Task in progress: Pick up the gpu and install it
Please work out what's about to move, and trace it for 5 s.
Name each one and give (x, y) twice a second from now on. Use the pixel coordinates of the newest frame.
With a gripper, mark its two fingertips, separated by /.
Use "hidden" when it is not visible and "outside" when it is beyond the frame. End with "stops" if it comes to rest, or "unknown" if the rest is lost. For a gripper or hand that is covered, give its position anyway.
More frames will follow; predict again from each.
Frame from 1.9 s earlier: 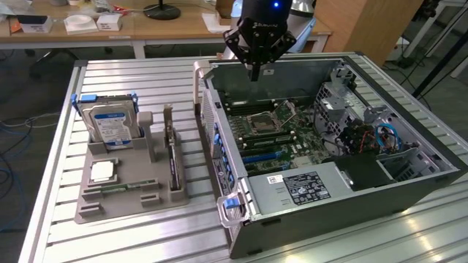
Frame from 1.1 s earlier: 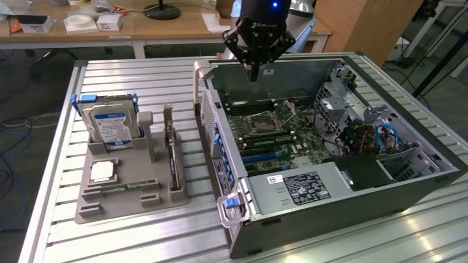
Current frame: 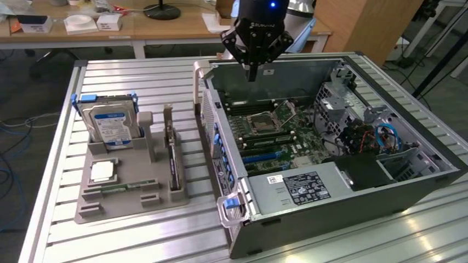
gripper: (249, 79)/(249, 79) (248, 80)/(248, 80) (246, 80)/(246, 80) (245, 80)/(244, 80) (243, 80)/(242, 80) (240, 80)/(240, 80) (238, 81)/(238, 81) (237, 81)/(237, 81) (235, 81)/(235, 81) stops

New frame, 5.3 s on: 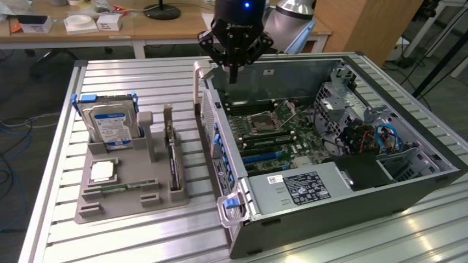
gripper: (231, 82)/(230, 82) (229, 82)/(229, 82) (227, 82)/(227, 82) (225, 82)/(225, 82) (223, 82)/(223, 82) (221, 83)/(221, 83) (219, 83)/(219, 83) (217, 83)/(216, 83) (214, 83)/(213, 83) (211, 83)/(210, 83) (208, 84)/(208, 84)

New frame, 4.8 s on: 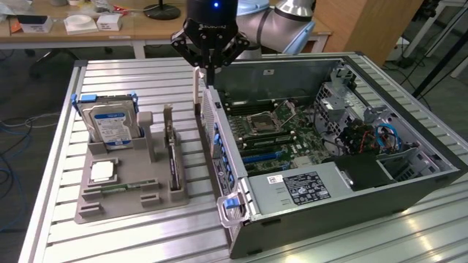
gripper: (209, 84)/(209, 84) (206, 84)/(206, 84) (204, 84)/(204, 84) (202, 84)/(202, 84) (200, 84)/(200, 84) (198, 84)/(197, 84) (195, 85)/(195, 85) (193, 85)/(193, 85) (191, 85)/(190, 85) (188, 85)/(187, 85) (185, 85)/(184, 85)

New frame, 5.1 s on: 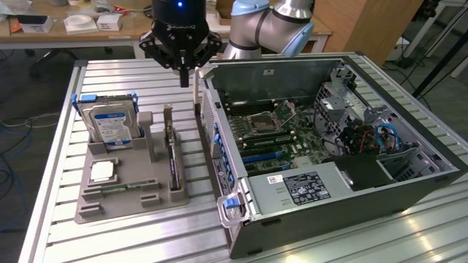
gripper: (184, 85)/(184, 86) (181, 86)/(181, 86) (177, 87)/(177, 87) (174, 87)/(173, 87) (170, 88)/(170, 88) (167, 88)/(166, 89) stops

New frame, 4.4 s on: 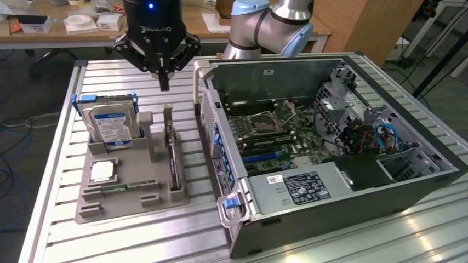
gripper: (165, 89)/(165, 89) (165, 89)/(165, 89) (165, 89)/(165, 89) (165, 89)/(164, 89) (165, 89)/(164, 89) (165, 90)/(165, 90) (165, 91)/(165, 91) (167, 91)/(163, 91) (171, 90)/(158, 91) (176, 90)/(154, 90) (176, 90)/(154, 90)

